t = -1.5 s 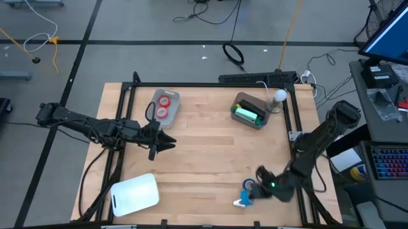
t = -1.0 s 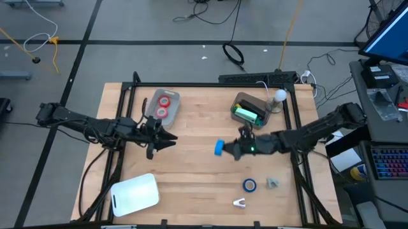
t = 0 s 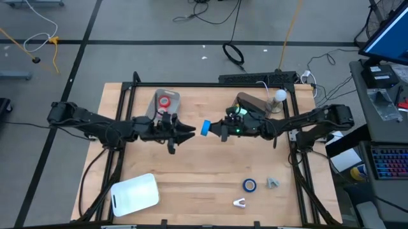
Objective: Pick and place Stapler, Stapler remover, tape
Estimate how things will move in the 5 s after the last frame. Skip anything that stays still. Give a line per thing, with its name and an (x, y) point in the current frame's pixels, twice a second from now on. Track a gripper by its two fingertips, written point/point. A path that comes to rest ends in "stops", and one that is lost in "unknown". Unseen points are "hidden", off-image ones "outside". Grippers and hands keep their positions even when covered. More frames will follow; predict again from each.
light blue tape roll: (205, 128) (205, 130) (205, 132) (205, 134) (204, 139) (203, 144) (194, 132) (183, 117) (172, 102) stops
robot's left gripper: (196, 129)/(196, 134) (202, 132)/(202, 137) (202, 138)/(201, 143) (211, 140)/(210, 144) (207, 143)/(206, 147) (206, 147)/(205, 148) (197, 142)/(197, 143) (174, 109)/(175, 110) (169, 104)/(170, 105) (172, 102)/(173, 103) (173, 104)/(174, 104)
robot's right gripper: (204, 126)/(204, 126) (203, 129)/(203, 128) (203, 131)/(203, 131) (203, 132)/(203, 132) (203, 134)/(203, 133) (204, 141)/(204, 140) (212, 159)/(211, 156) stops

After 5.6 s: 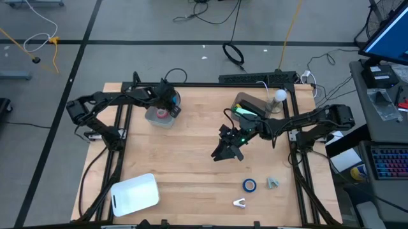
dark blue tape roll: (249, 185) (249, 185) (249, 185) (249, 185) (249, 185) (249, 185) (249, 185) (249, 185) (249, 185) (241, 172) (230, 155)
robot's left gripper: (173, 104)/(175, 106) (173, 104)/(176, 106) (171, 98)/(177, 103) (169, 106)/(173, 111) (166, 115)/(166, 123) (166, 127)/(165, 135) (166, 127)/(165, 135) stops
robot's right gripper: (214, 159)/(212, 156) (214, 159)/(212, 156) (214, 159)/(212, 156) (225, 176)/(223, 174) (243, 184)/(246, 181) (253, 179)/(258, 176) (253, 181)/(257, 177) (252, 183)/(257, 179) (250, 182)/(254, 178) (251, 182)/(255, 179) (242, 175)/(243, 175)

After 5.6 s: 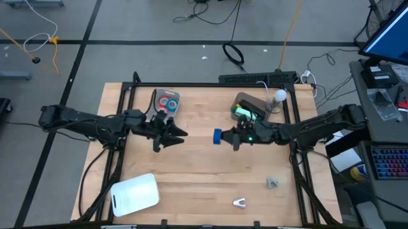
dark blue tape roll: (217, 136) (209, 131) (204, 129) (202, 129) (201, 129) (201, 129) (198, 130) (194, 131) (190, 132) (179, 123) (166, 113)
robot's left gripper: (188, 135)/(185, 141) (196, 131)/(193, 137) (198, 131)/(196, 136) (198, 129)/(197, 134) (198, 128)/(197, 133) (201, 130)/(200, 136) (200, 133)/(200, 133) (200, 135)/(200, 136) (193, 136)/(194, 137) (174, 124)/(174, 125) (168, 116)/(169, 116)
robot's right gripper: (216, 135)/(216, 135) (207, 130)/(207, 129) (203, 127)/(203, 127) (201, 128)/(202, 128) (200, 129)/(200, 129) (200, 128)/(200, 128) (200, 128)/(200, 128) (200, 137)/(200, 136) (205, 148)/(204, 146) (211, 148)/(209, 145) (217, 138)/(215, 134)

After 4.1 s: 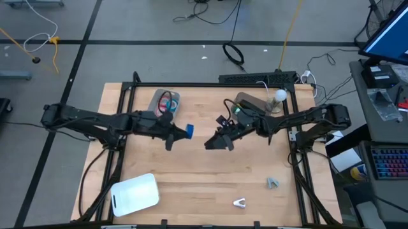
dark blue tape roll: (189, 132) (177, 121) (167, 112) (168, 111) (168, 113) stops
robot's left gripper: (190, 134)/(190, 135) (171, 122)/(172, 123) (167, 115)/(168, 116) (169, 114)/(170, 115) (168, 113)/(171, 116) (167, 110)/(172, 114) (164, 112)/(166, 117) (163, 117)/(165, 122) (165, 120)/(167, 126) stops
robot's right gripper: (206, 149)/(205, 146) (213, 146)/(210, 143) (217, 138)/(215, 134) (217, 138)/(215, 134) (217, 138)/(215, 134) (220, 145)/(218, 143) (231, 164)/(233, 164) (258, 174)/(264, 173) (274, 177)/(281, 175) (275, 176)/(282, 173) (275, 181)/(281, 178)

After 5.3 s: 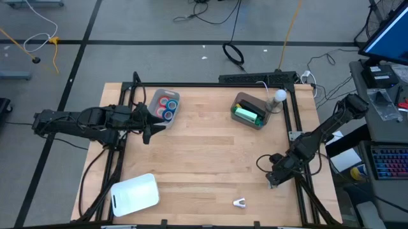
light blue staple remover: (272, 183) (272, 183) (272, 183) (270, 182) (261, 178) (252, 173) (236, 159) (219, 149) (209, 146) (206, 142) (202, 141)
robot's left gripper: (165, 121)/(167, 127) (165, 120)/(167, 126) (165, 120)/(167, 126) (165, 120)/(167, 126) (165, 120)/(167, 126) (165, 120)/(167, 126) (181, 129)/(181, 134) (198, 140)/(197, 144) (202, 147)/(200, 150) (203, 144)/(201, 147) (202, 147)/(200, 150)
robot's right gripper: (277, 185)/(283, 182) (273, 185)/(279, 183) (274, 186)/(277, 184) (276, 184)/(278, 183) (278, 183)/(278, 183) (267, 180)/(267, 180) (242, 158)/(242, 158) (221, 152)/(221, 152) (213, 147)/(213, 147) (212, 142)/(212, 142) (207, 141)/(207, 141)

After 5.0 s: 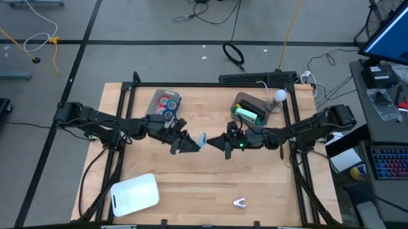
light blue staple remover: (202, 141) (202, 142) (203, 143) (203, 144) (199, 151) (182, 166) (153, 181) (148, 182) (143, 183) (140, 190) (140, 190)
robot's left gripper: (202, 147)/(200, 150) (201, 146)/(200, 149) (201, 147)/(200, 148) (201, 147)/(201, 147) (199, 150)/(199, 150) (178, 172)/(178, 172) (149, 184)/(149, 184) (145, 181)/(145, 181) (136, 190)/(136, 190) (140, 186)/(140, 186) (142, 185)/(142, 185)
robot's right gripper: (207, 141)/(207, 141) (208, 144)/(208, 144) (208, 144)/(208, 144) (208, 145)/(208, 144) (213, 164)/(213, 162) (216, 170)/(216, 168) (216, 170)/(216, 168) (215, 168)/(215, 165) (214, 165)/(214, 163) stops

